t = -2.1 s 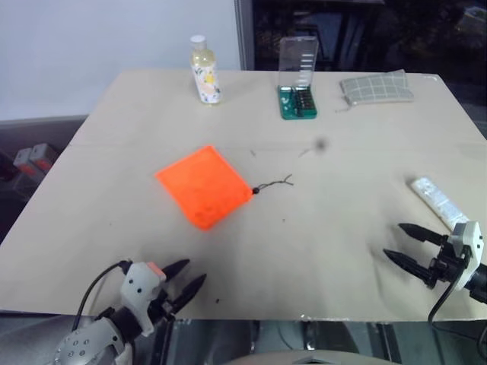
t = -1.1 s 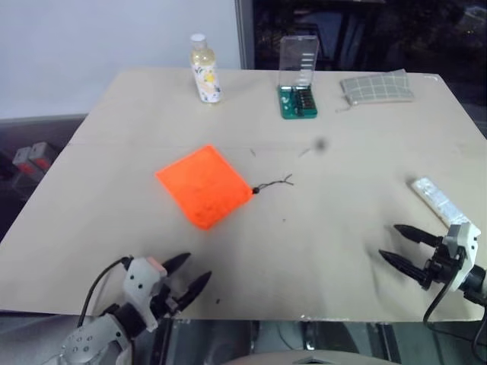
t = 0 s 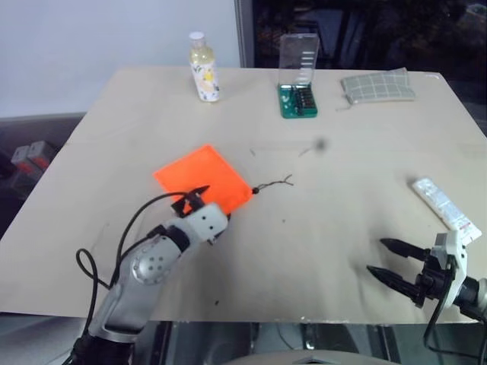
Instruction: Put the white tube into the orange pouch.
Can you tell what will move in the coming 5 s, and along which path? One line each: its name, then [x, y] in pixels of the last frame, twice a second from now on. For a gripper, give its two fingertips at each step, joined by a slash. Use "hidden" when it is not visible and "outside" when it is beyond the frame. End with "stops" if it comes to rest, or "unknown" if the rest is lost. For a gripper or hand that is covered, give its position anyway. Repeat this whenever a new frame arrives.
orange drawstring pouch: [205, 186] [205, 185] [204, 185] [204, 184] [203, 184] [206, 183] [208, 182] [209, 181] [209, 181] [209, 180] [215, 186]
white tube: [447, 211] [447, 211] [447, 211] [447, 211] [447, 211] [446, 210] [446, 210] [420, 212] [354, 218] [293, 218] [268, 206]
left gripper: [210, 186]/[231, 214] [205, 184]/[229, 210] [202, 185]/[225, 207] [200, 186]/[219, 205] [209, 188]/[216, 198] [220, 190]/[226, 196] [231, 191]/[235, 194] [233, 187]/[236, 188] [230, 182]/[232, 184] [229, 179]/[230, 181] [248, 191]/[249, 193]
right gripper: [380, 240]/[366, 266] [378, 237]/[364, 263] [378, 235]/[363, 260] [377, 235]/[361, 259] [389, 228]/[370, 250] [418, 216]/[395, 234] [447, 203]/[419, 217] [433, 201]/[407, 212] [364, 209]/[347, 220] [299, 212]/[290, 224] [272, 201]/[266, 210]

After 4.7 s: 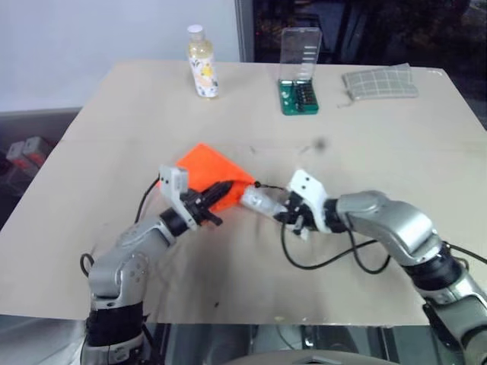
orange drawstring pouch: [208, 179] [221, 191] [238, 196] [253, 200] [251, 199] [250, 198] [249, 198] stops
white tube: [275, 211] [263, 203] [269, 197] [279, 191] [282, 193] [284, 194] [282, 194] [270, 194] [261, 198] [259, 200] [256, 200]
left gripper: [232, 181]/[234, 182] [258, 198]/[259, 200] [277, 199]/[278, 202] [289, 196]/[291, 198] [280, 189]/[281, 191] [274, 184]/[276, 186] [279, 190]/[281, 192] [286, 200]/[287, 202] [287, 203]/[288, 206] [277, 204]/[279, 206] [268, 207]/[270, 209]
right gripper: [280, 207]/[272, 217] [266, 197]/[261, 206] [276, 190]/[271, 200] [283, 164]/[286, 198] [302, 179]/[298, 208] [310, 194]/[302, 213] [301, 200]/[296, 209] [287, 189]/[282, 198] [288, 180]/[282, 200] [300, 177]/[291, 204] [297, 169]/[291, 200]

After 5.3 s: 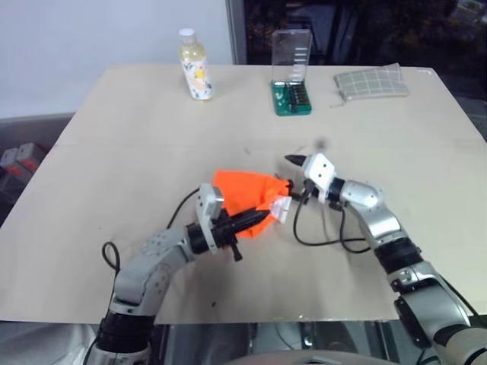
orange drawstring pouch: [245, 200] [246, 200] [247, 201] [260, 178] [284, 165] [291, 161] [294, 162] [294, 167] [293, 170] stops
white tube: [253, 200] [254, 200] [256, 201] [259, 176] hidden hidden hidden hidden hidden hidden hidden
left gripper: [269, 211]/[270, 212] [268, 210]/[269, 212] [268, 209]/[269, 211] [267, 149]/[271, 152] [261, 123]/[276, 131] [287, 76]/[303, 86] [308, 59]/[325, 69] [317, 62]/[333, 71] [320, 93]/[324, 98] [310, 135]/[318, 145] [301, 137]/[317, 154]
right gripper: [285, 157]/[287, 193] [289, 157]/[290, 179] [294, 162]/[294, 165] [312, 77]/[311, 82] [328, 19]/[327, 24] [311, 9]/[309, 14] [296, 16]/[294, 21] [295, 20]/[293, 25] [302, 13]/[300, 18] [320, 1]/[318, 4] [340, 0]/[336, 0]

